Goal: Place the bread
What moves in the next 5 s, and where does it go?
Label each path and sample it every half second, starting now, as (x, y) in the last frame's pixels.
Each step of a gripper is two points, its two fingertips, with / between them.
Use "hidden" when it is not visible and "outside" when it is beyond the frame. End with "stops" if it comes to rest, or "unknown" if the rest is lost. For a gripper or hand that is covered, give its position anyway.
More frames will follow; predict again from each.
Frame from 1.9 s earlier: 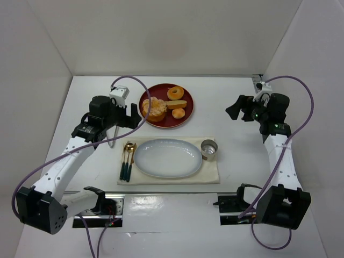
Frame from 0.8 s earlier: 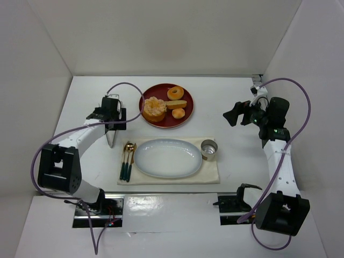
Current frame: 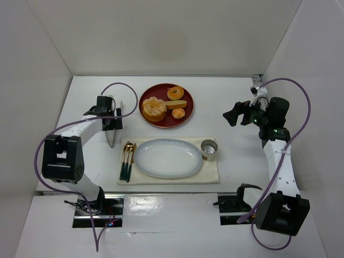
metal tongs: (111, 123) (111, 123) (111, 123) (112, 123) (112, 122) (114, 115) (117, 106) (119, 107) (127, 110) (132, 111) (133, 112)
left gripper: (97, 110)/(119, 109) (97, 111)/(117, 110) (98, 113)/(118, 111) (104, 113)/(116, 112) (108, 110)/(115, 110) (108, 102)/(115, 102) (108, 93)/(114, 93) (109, 92)/(115, 93) (116, 94)/(122, 95) (123, 94)/(129, 96) (125, 94)/(132, 97)

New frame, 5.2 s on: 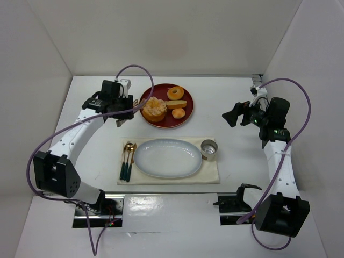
metal tongs: (132, 112) (133, 111) (134, 107) (136, 108) (138, 110) (137, 111) (136, 109) (133, 104) (133, 112) (139, 143) (149, 152)
large round sugar-topped bread: (154, 109) (154, 109) (154, 109) (154, 109) (154, 109) (154, 109) (154, 107) (153, 101) (158, 105) (167, 142) (174, 154)
left gripper: (125, 94)/(132, 97) (126, 93)/(133, 96) (126, 90)/(134, 92) (128, 90)/(135, 93) (130, 91)/(137, 93) (131, 91)/(138, 93) (131, 91)/(136, 93) (125, 86)/(130, 88) (119, 95)/(124, 97) (127, 124)/(133, 127) (144, 132)/(149, 135)

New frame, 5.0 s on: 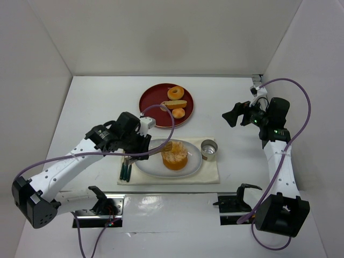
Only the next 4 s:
metal tongs: (150, 153) (148, 150) (147, 148) (134, 126) (107, 111) (102, 118) (103, 123) stops
left gripper: (146, 133)/(150, 136) (143, 131)/(149, 135) (139, 129)/(147, 134) (123, 113)/(130, 114) (102, 100)/(108, 99) (99, 108)/(106, 107) (100, 112)/(108, 112) (94, 113)/(115, 111) (89, 102)/(118, 99)

